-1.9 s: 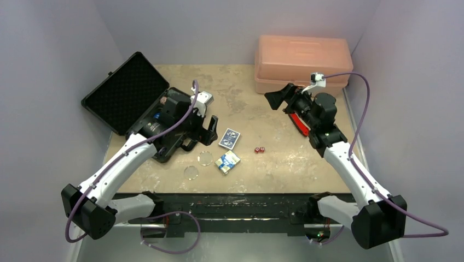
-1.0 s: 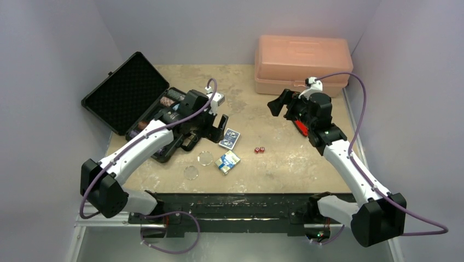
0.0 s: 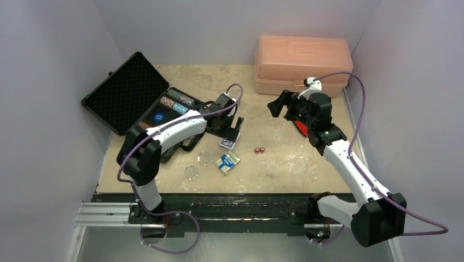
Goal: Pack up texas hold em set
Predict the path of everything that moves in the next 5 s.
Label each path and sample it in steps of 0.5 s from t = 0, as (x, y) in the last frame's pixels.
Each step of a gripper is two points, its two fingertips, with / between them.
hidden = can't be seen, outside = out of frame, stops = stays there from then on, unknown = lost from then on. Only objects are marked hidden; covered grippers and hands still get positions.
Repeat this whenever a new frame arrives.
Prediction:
blue-backed card deck: (229, 139) (229, 139) (229, 139) (229, 139) (229, 139) (228, 137) (226, 135) (213, 132) hidden hidden hidden
robot's left gripper: (216, 133)/(234, 139) (217, 135)/(236, 142) (221, 135)/(238, 143) (222, 137)/(237, 144) (223, 137)/(236, 143) (223, 137)/(235, 143) (219, 132)/(232, 138) (204, 127)/(218, 133) (196, 126)/(209, 136) (202, 131)/(214, 141) (178, 116)/(193, 122)

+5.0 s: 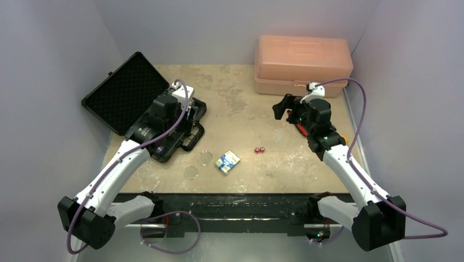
blue-backed card deck: hidden (178, 114) (174, 110) (173, 112) (173, 120) (174, 125) stops
robot's left gripper: (176, 115)/(192, 121) (168, 106)/(182, 112) (163, 104)/(177, 110) (163, 108)/(177, 114) (163, 118)/(176, 125) (168, 119)/(180, 126) (169, 120)/(181, 129) (170, 120)/(180, 129) (170, 121)/(181, 129) (170, 120)/(181, 129) (168, 117)/(184, 130)
robot's right gripper: (274, 106)/(293, 108) (272, 107)/(290, 109) (267, 109)/(285, 110) (265, 110)/(284, 111) (265, 110)/(284, 111) (264, 110)/(283, 111) stops

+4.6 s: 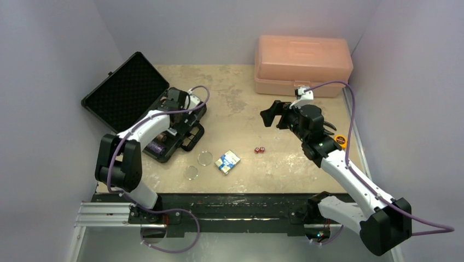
robot's left gripper: (167, 118)/(182, 130) (166, 114)/(183, 127) (148, 111)/(172, 115) (148, 117)/(168, 111) (157, 122)/(171, 117) (161, 126)/(171, 122) (161, 125)/(170, 122) (158, 115)/(166, 113) (163, 120)/(166, 119) stops

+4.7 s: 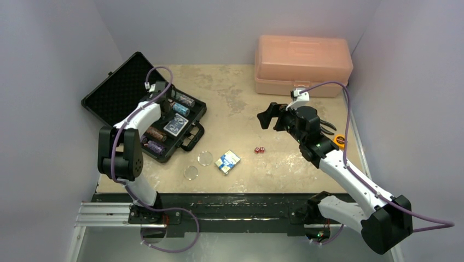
robot's left gripper: (165, 122)/(167, 121) (158, 124)/(167, 121) (160, 122)/(172, 119) (167, 124)/(177, 121) (167, 124)/(177, 121) (172, 126)/(183, 123) (173, 128)/(183, 125) (171, 128)/(181, 124) (171, 127)/(182, 124) (161, 126)/(182, 118) (155, 133)/(178, 129)

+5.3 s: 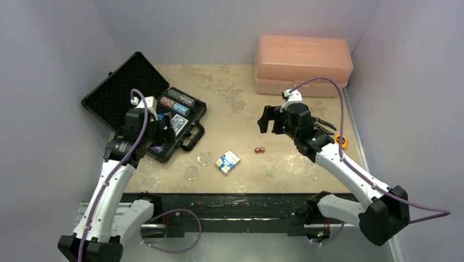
robot's left gripper: (151, 136)/(174, 133) (156, 138)/(179, 135) stops
robot's right gripper: (259, 121)/(279, 120) (258, 123)/(277, 123) (256, 132)/(275, 135) (261, 140)/(274, 143) (260, 144)/(270, 146) (262, 148)/(269, 150) (264, 149)/(267, 149) (266, 143)/(269, 144) (262, 125)/(264, 125) (247, 106)/(249, 106) (229, 99)/(232, 100)

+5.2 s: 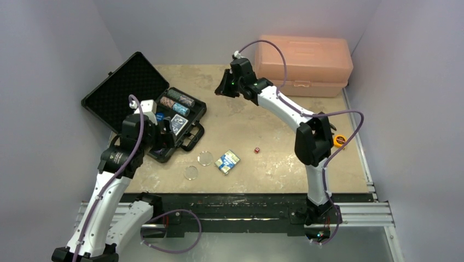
red die: (218, 93) (204, 98) (197, 102) (197, 103) stops
robot's left gripper: (152, 137)/(175, 136) (143, 138)/(168, 134) (144, 138)/(169, 135) (146, 138)/(171, 136) (147, 138)/(171, 136) (147, 138)/(171, 136) (147, 138)/(171, 136) (143, 138)/(167, 135) (142, 136)/(167, 133) (144, 134)/(169, 132) (146, 134)/(171, 132)
robot's right gripper: (217, 92)/(219, 93) (200, 96)/(202, 97) (196, 102)/(198, 103) (196, 103)/(198, 103) (194, 102)/(199, 104) (189, 100)/(202, 104) (187, 99)/(202, 104) (191, 93)/(207, 98) (215, 110)/(233, 111) (247, 127)/(267, 129) (253, 132)/(274, 136)

